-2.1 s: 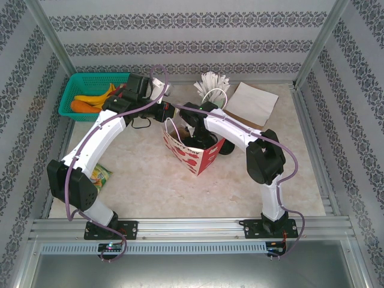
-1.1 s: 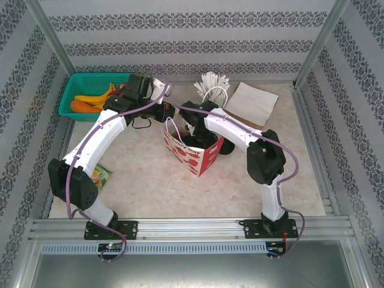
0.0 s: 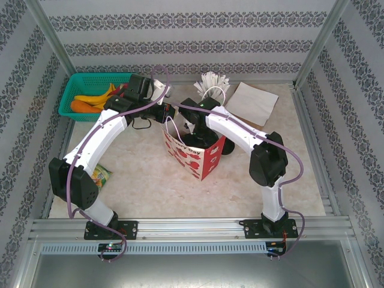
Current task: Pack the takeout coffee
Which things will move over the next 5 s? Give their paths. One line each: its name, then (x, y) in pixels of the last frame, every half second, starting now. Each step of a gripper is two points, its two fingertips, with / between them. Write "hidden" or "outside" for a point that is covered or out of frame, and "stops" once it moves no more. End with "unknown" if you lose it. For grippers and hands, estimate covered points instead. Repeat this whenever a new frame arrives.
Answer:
robot's right gripper: (187, 155)/(208, 150) (186, 154)/(207, 149) (187, 152)/(208, 147) (187, 150)/(209, 146) (187, 148)/(209, 143) (188, 147)/(210, 142) (189, 143)/(210, 136) (196, 140)/(218, 134) (211, 135)/(235, 133) (216, 149)/(235, 151) (205, 137)/(218, 143)

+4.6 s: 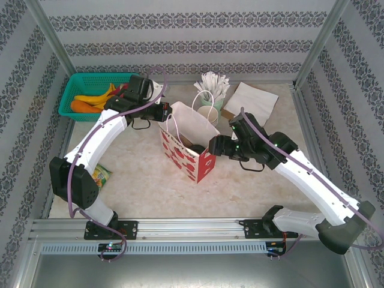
red and white paper bag: (190, 143) (188, 141) (187, 138) (183, 136) (178, 132) stops
coffee cup with black lid: (196, 154) (195, 152) (195, 150) (194, 145) hidden hidden hidden hidden hidden hidden hidden
robot's left gripper: (171, 114)/(171, 114) (171, 112)/(171, 112) (172, 111)/(172, 111) (155, 113)/(163, 113) (112, 117)/(133, 108) (118, 142)/(136, 130) (126, 147)/(145, 135) (126, 148)/(144, 135) (121, 140)/(138, 126) stops
robot's right gripper: (212, 148)/(229, 151) (204, 136)/(216, 142) (207, 137)/(214, 140) (209, 127)/(211, 127) (204, 114)/(205, 114) (199, 112)/(200, 112) (197, 112)/(203, 112) (209, 97)/(219, 97) (212, 95)/(220, 95) (212, 94)/(216, 94) (217, 90)/(217, 90)

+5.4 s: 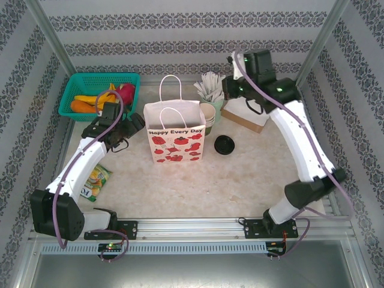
white wrapped straw: (215, 91) (218, 83) (190, 101) (169, 114) (170, 121) (179, 126) stops
cardboard napkin box: (250, 108) (250, 108) (250, 108) (250, 108) (250, 108) (250, 108) (250, 108) (250, 108) (250, 115) (252, 123) (246, 130)
white napkin: (251, 104) (251, 104) (251, 104) (251, 104) (251, 104) (251, 104) (251, 104) (251, 104) (252, 111) (252, 120) (246, 127)
black plastic lid: (224, 145) (224, 145) (224, 145) (224, 145) (224, 145) (224, 145) (224, 145) (224, 145) (224, 146) (224, 148) (220, 156)
robot's left gripper: (122, 136)/(140, 123) (124, 133)/(142, 121) (124, 133)/(142, 121) (124, 133)/(142, 121) (125, 133)/(143, 121) (125, 133)/(143, 121) (120, 126)/(138, 114) (124, 122)/(142, 112) stops
robot's right gripper: (225, 85)/(226, 84) (235, 83)/(236, 82) (203, 95)/(204, 94) (179, 103)/(179, 103) (175, 109)/(176, 107) (177, 108)/(182, 102) (235, 97)/(249, 97) (261, 120)/(273, 125) (262, 122)/(266, 124) (268, 131)/(268, 132) (272, 145)/(272, 145)

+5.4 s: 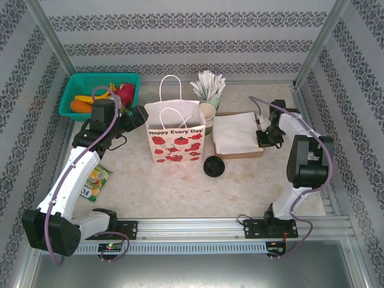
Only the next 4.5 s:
white napkin: (237, 133) (235, 134) (235, 134) (235, 134) (235, 134) (236, 133) (235, 134) (235, 133) (239, 131) (243, 129)
robot's right gripper: (261, 146)/(261, 146) (253, 134)/(263, 135) (251, 131)/(261, 132) (248, 133)/(258, 134) (248, 133)/(257, 135) (249, 131)/(257, 132) (250, 129)/(255, 130) (246, 128)/(247, 128) (246, 122)/(246, 122) (256, 119)/(257, 119)

